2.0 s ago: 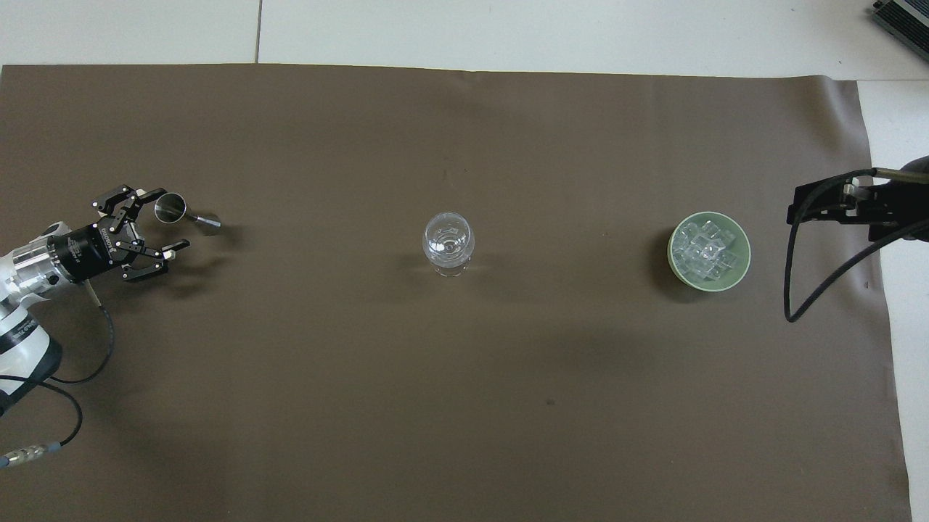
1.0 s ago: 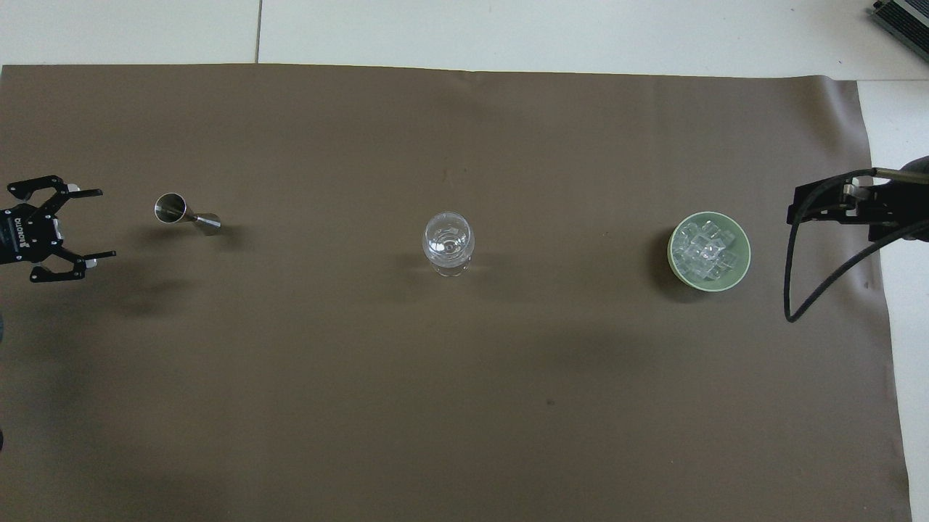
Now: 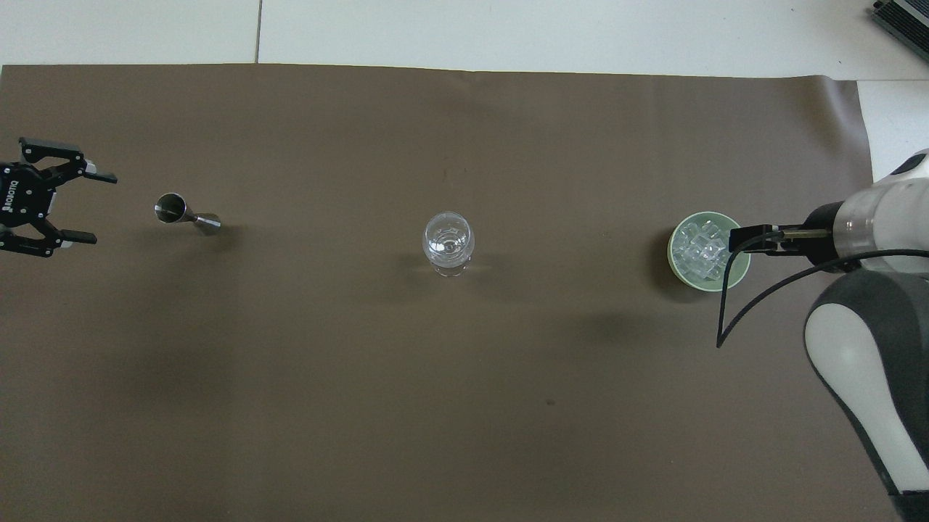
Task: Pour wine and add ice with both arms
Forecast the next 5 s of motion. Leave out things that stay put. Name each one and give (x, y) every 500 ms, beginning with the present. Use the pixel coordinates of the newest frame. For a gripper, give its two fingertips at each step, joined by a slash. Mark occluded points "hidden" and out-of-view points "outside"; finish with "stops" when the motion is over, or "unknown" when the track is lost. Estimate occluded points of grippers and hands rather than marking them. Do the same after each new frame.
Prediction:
clear ice cube: (701, 249) (701, 249) (701, 249) (701, 249) (701, 249) (701, 249) (703, 247) (724, 238) (751, 232) (776, 247) (773, 251)
robot's left gripper: (112, 180)/(94, 236) (111, 182)/(69, 219) (63, 180)/(7, 195) (7, 173)/outside outside outside (20, 260)/outside (55, 280)/outside (53, 286)/outside stops
robot's right gripper: (792, 249)/(728, 248) (764, 252)/(707, 258) (743, 241)/(690, 247) (736, 244)/(688, 250) (724, 246)/(691, 250) (716, 247)/(697, 249) (716, 245)/(699, 247) (740, 233)/(722, 235) (767, 230)/(748, 231) (797, 249)/(776, 250) (793, 249)/(771, 251)

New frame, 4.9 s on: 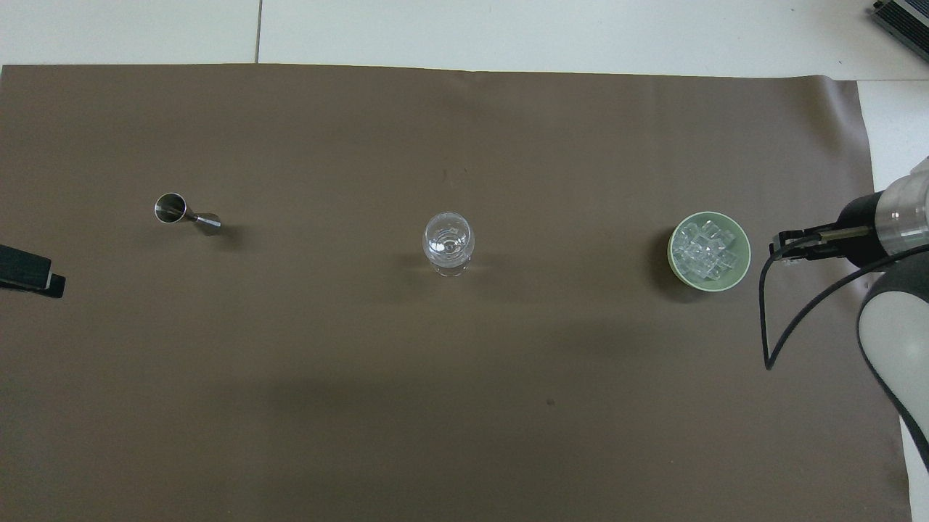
clear ice cube: (781, 251) (740, 251) (659, 264) hidden hidden (440, 235) (442, 239) (443, 239) stops
robot's right gripper: (797, 249)/(774, 251) (761, 250)/(739, 251) (683, 264)/(659, 262) (582, 241)/(561, 237) (488, 217)/(467, 213) (462, 214)/(442, 211) (449, 224)/(429, 223) (455, 221)/(435, 220) (467, 223)/(424, 221) (501, 215)/(437, 213) (607, 196)/(536, 189)

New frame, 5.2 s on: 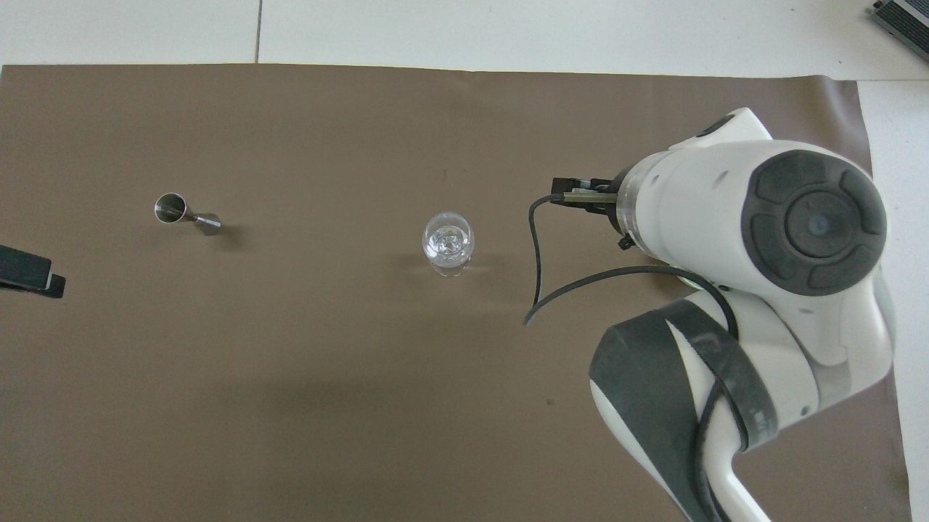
robot's right gripper: (646, 200)/(574, 190) (734, 218)/(655, 208) (814, 236)/(732, 227) (866, 247)/(785, 235) (891, 257)/(809, 242) outside/(849, 251) (924, 264)/(841, 254) stops

